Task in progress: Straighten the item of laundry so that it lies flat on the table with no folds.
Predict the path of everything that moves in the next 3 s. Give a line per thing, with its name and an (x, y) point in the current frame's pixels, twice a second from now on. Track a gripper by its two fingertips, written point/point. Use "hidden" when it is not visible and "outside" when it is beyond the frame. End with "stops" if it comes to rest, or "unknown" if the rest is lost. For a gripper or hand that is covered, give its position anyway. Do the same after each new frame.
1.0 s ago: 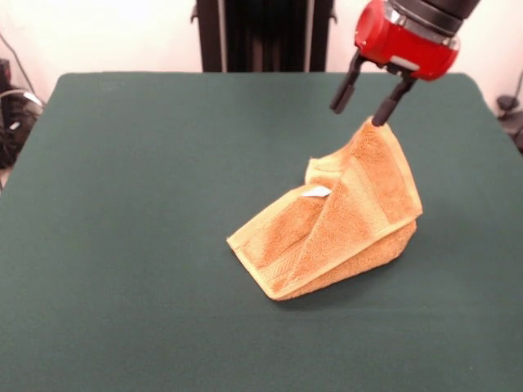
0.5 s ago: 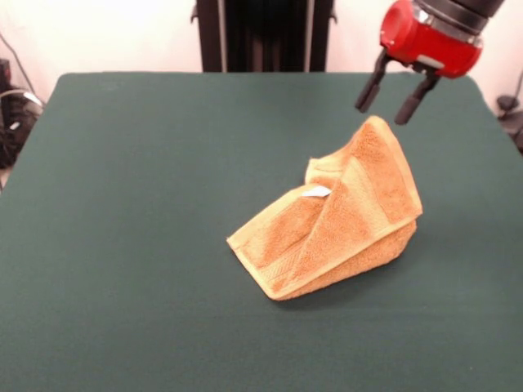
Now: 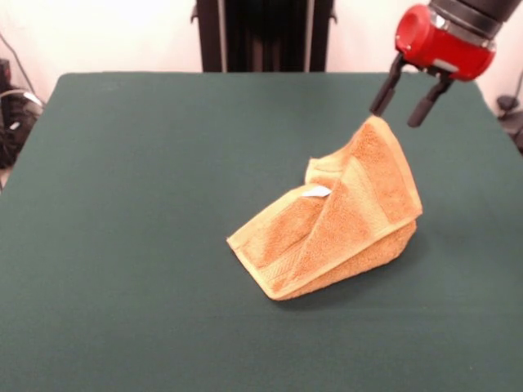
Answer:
red robot gripper: (375, 113)/(413, 124) (377, 128)/(412, 137) (372, 138)/(406, 146) (369, 140)/(401, 149) (363, 124)/(393, 136) (364, 114)/(393, 131) (345, 113)/(373, 128)

